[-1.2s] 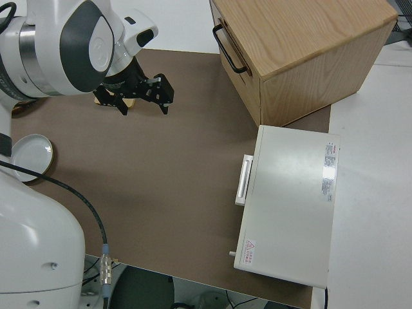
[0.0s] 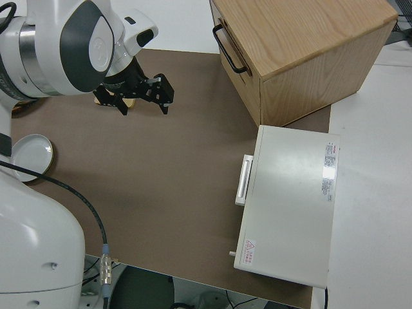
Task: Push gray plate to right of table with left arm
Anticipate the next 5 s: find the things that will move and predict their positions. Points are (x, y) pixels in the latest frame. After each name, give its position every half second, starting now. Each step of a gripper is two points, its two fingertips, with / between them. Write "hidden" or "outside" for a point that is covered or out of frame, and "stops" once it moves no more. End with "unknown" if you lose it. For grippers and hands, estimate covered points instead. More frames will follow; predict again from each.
gray plate: (31, 158) (31, 158) (31, 158) (31, 158) (31, 158) (31, 158) (31, 158) (30, 158) (37, 159) (54, 160) (72, 161)
left gripper: outside outside outside outside (12, 160)/(1, 167) (14, 161)/(3, 169) (15, 162)/(5, 169) (13, 162)/(7, 166) (19, 163)/(16, 166) (36, 166)/(33, 168) (54, 169)/(50, 170)

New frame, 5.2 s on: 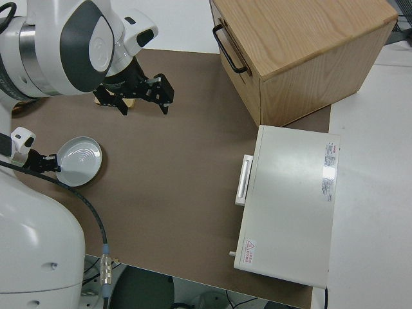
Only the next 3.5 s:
gray plate: (79, 162) (91, 163) (104, 164) (116, 165) stops
left gripper: (61, 170)/(57, 171) (76, 171)/(69, 174) (92, 172)/(81, 178) (105, 173)/(91, 180) (90, 163)/(70, 169) (76, 153)/(50, 157) outside outside

